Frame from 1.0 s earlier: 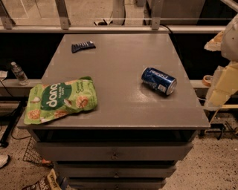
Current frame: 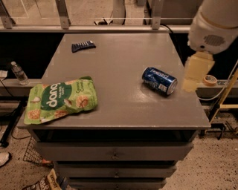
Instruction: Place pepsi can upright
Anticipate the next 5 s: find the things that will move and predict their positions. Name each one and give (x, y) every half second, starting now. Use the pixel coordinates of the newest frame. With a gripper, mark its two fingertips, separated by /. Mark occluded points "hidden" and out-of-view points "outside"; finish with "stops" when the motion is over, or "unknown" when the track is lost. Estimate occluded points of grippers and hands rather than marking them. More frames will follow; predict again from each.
blue pepsi can: (159, 81) (159, 81) (159, 81) (159, 81) (159, 81) (159, 81) (160, 82) (160, 79) (161, 71) (160, 70) (161, 73)
robot gripper: (187, 92)/(189, 63) (169, 90)/(175, 64) (164, 90)/(170, 65) (158, 90)/(165, 65) (152, 91)/(160, 67) (149, 91)/(157, 70) (150, 91)/(156, 75) (150, 88)/(156, 73) (151, 81)/(157, 67) (151, 79)/(154, 64) (152, 81)/(153, 64)

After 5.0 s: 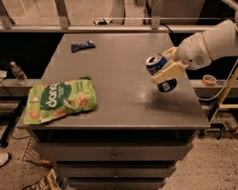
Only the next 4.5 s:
blue pepsi can: (161, 73) (161, 75) (163, 75) (162, 78) (159, 81) (158, 82) (157, 82) (157, 82) stops
robot gripper: (152, 81)/(153, 64) (152, 80)/(155, 65) (154, 80)/(156, 66) (152, 83)/(155, 69) (149, 85)/(153, 71) (149, 86)/(152, 72) (148, 87)/(152, 73) (147, 87)/(153, 70) (145, 91)/(156, 64) (161, 91)/(173, 55)

